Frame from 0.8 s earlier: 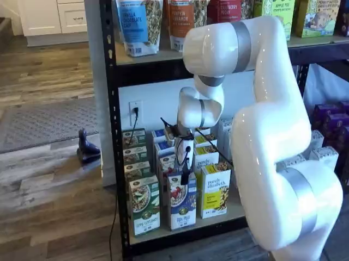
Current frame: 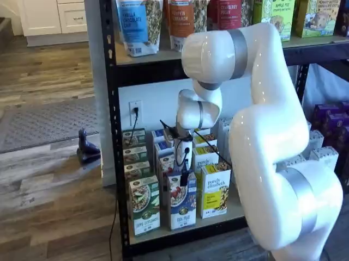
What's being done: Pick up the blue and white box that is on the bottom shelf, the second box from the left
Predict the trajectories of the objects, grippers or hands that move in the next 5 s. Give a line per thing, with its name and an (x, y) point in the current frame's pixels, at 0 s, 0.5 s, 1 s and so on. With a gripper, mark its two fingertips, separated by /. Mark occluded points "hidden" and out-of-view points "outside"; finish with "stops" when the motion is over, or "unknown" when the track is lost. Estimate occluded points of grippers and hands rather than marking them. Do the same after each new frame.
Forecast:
robot gripper: (183, 185)/(179, 175) (182, 187)/(179, 177) (182, 189)/(178, 178) (183, 191)/(179, 181) (183, 195)/(179, 184) (183, 197)/(179, 186) (183, 198)/(179, 187) (183, 198)/(179, 189) (182, 198)/(179, 190) stops

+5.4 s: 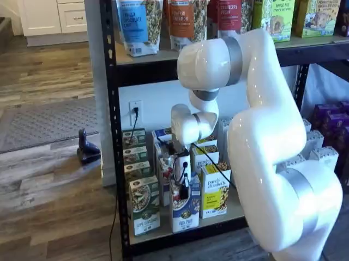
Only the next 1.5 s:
robot gripper: (184, 198)/(182, 191) (186, 196)/(183, 189) (188, 193)/(185, 187) (189, 192)/(186, 185)

